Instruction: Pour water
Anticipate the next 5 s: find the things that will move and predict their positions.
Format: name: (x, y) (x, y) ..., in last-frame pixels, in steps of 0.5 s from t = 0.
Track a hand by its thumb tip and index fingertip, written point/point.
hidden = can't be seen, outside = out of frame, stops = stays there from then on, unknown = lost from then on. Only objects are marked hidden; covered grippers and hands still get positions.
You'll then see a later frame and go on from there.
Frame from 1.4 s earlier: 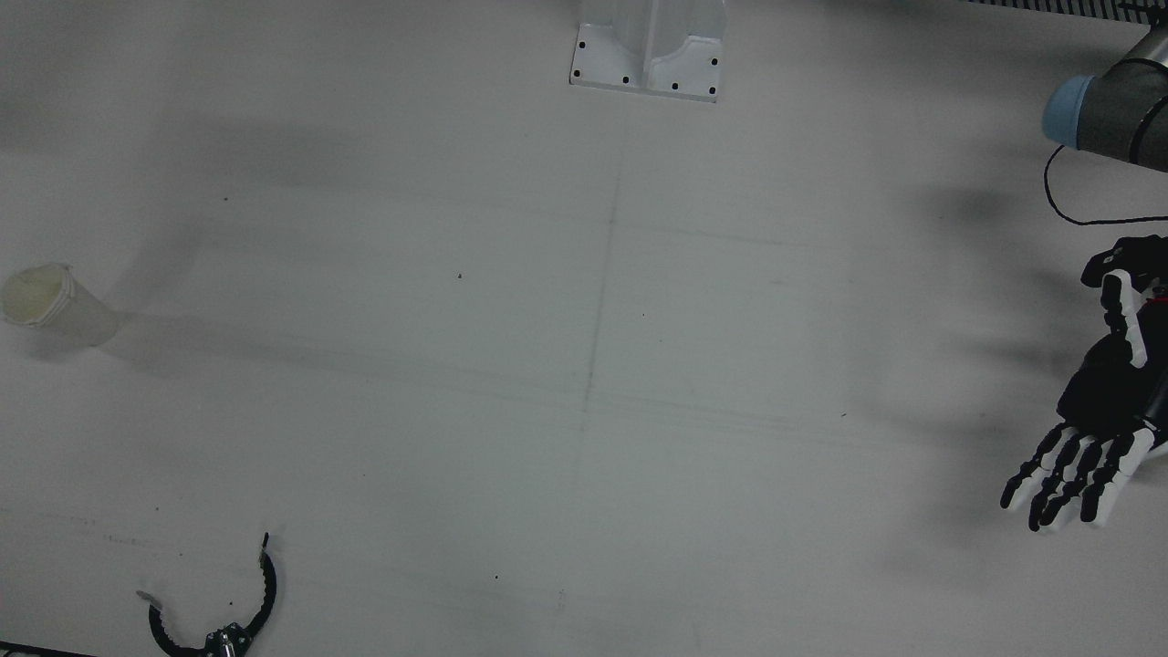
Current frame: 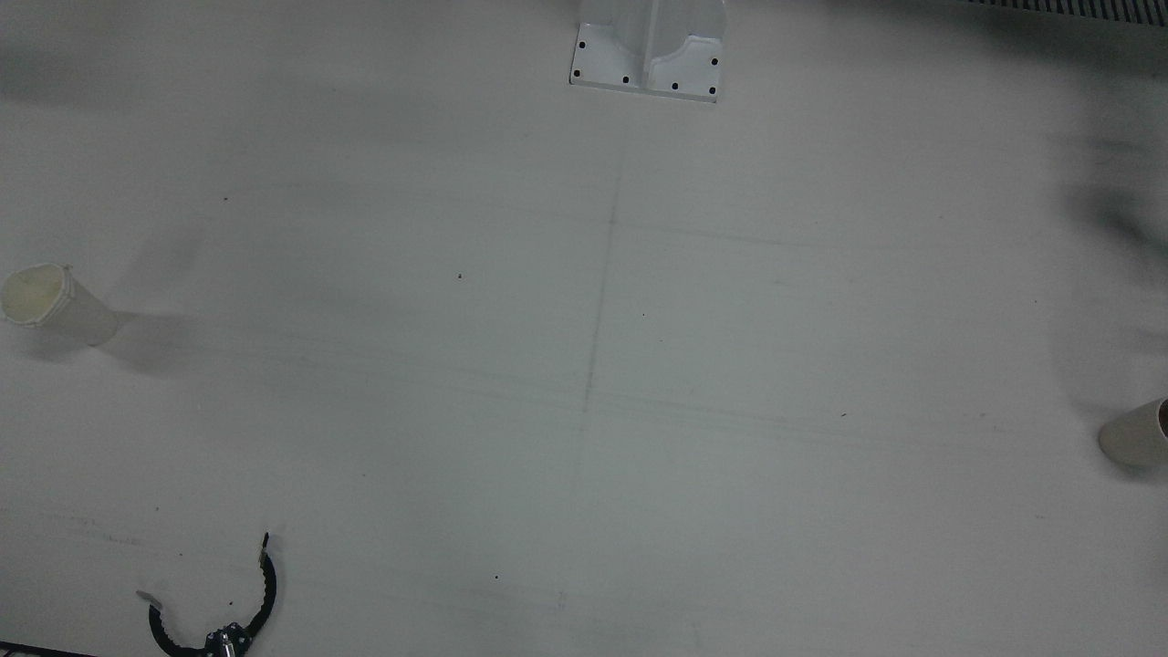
right robot hand: outside outside outside outside outside outside (1125, 374)/(1161, 482) (1110, 381)/(1145, 484) (1097, 389)/(1133, 479) (1090, 399)/(1127, 462) (1086, 402)/(1124, 455)

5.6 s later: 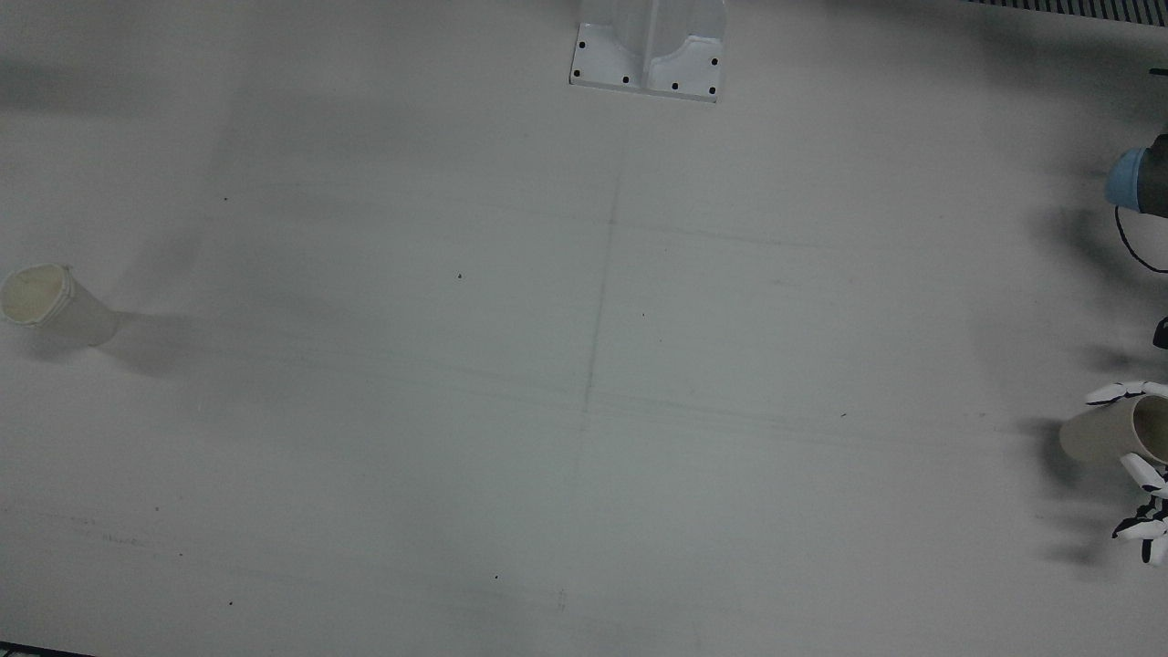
white paper cup: (58, 305) (58, 305) (58, 305) (60, 305) (74, 307) (87, 309) hidden hidden hidden hidden (575, 195)
beige paper cup: (1122, 431) (1132, 434) (1143, 430) (1154, 424) (1158, 418) (1162, 412) (1122, 399) (1045, 380) (933, 351) (816, 322) (699, 292)
left robot hand: outside outside outside (30, 242)/(6, 322) (74, 272)/(45, 330) (117, 302)/(84, 338) outside outside outside outside (580, 152)/(631, 246)
right robot hand: (1086, 400)/(1122, 456) (1095, 404)/(1139, 458) (1113, 400)/(1154, 458) (1130, 394)/(1166, 458) outside outside outside (995, 349)/(1031, 401) (895, 321)/(918, 375) (782, 290)/(792, 344) (669, 260)/(665, 314)

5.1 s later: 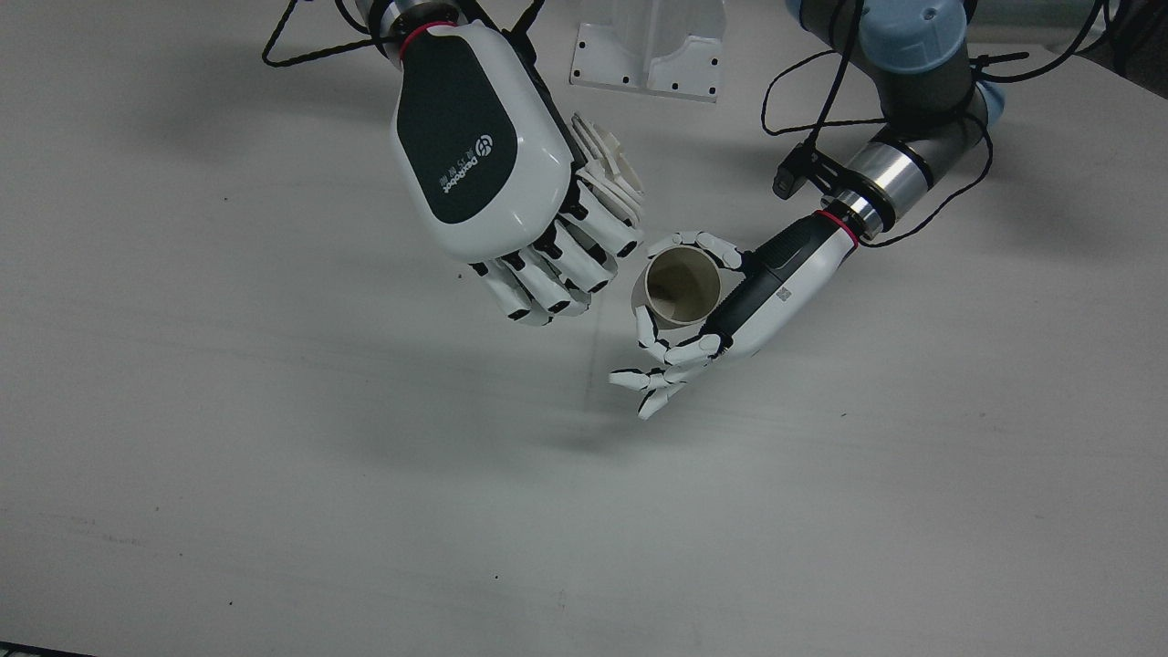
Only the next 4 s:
white paper cup: (575, 195) (580, 214) (585, 233) hidden hidden hidden hidden hidden hidden
beige paper cup: (677, 287) (671, 276) (665, 266) (773, 315) (900, 374) (1056, 404) (1164, 423) hidden hidden
left robot hand: (580, 152)/(631, 246) (586, 174)/(631, 270) (592, 196)/(631, 294) outside outside outside outside outside outside
right robot hand: (648, 254)/(641, 308) (650, 234)/(629, 307) (651, 214)/(618, 305) (753, 270)/(742, 351) (871, 337)/(886, 405) outside outside outside outside

